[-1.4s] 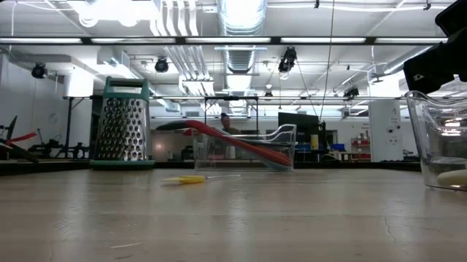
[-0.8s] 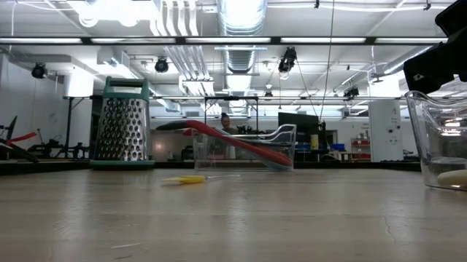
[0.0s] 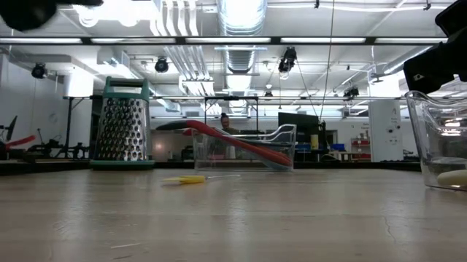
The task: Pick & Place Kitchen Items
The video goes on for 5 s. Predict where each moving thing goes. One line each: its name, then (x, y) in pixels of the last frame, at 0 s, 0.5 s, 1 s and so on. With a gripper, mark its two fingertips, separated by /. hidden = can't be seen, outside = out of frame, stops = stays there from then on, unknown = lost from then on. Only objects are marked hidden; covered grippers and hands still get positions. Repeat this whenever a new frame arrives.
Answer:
yellow silicone spatula with clear handle: (200, 178) (200, 178) (200, 178) (200, 178) (203, 176) (208, 176) (217, 179) (217, 179) (219, 180) (211, 168) (159, 125)
robot's left gripper: outside (161, 110)/(169, 103) (175, 145)/(185, 142) (177, 166)/(193, 163) (177, 170)/(190, 169) (182, 168)/(184, 167) (182, 152)/(183, 152) (166, 153)/(168, 154) (169, 165)/(169, 169) (167, 174)/(167, 175) (144, 166)/(144, 166)

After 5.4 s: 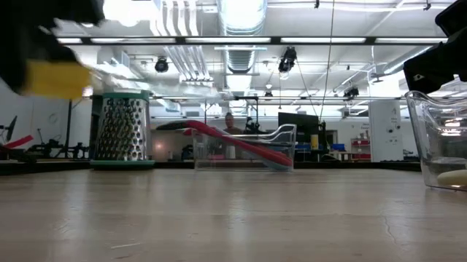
robot's left gripper: (33, 73)/(33, 73) outside outside outside outside outside (146, 36)/(133, 20) (136, 64)/(129, 57) (116, 59)/(108, 53) (102, 61)/(92, 54) (104, 65)/(95, 59)

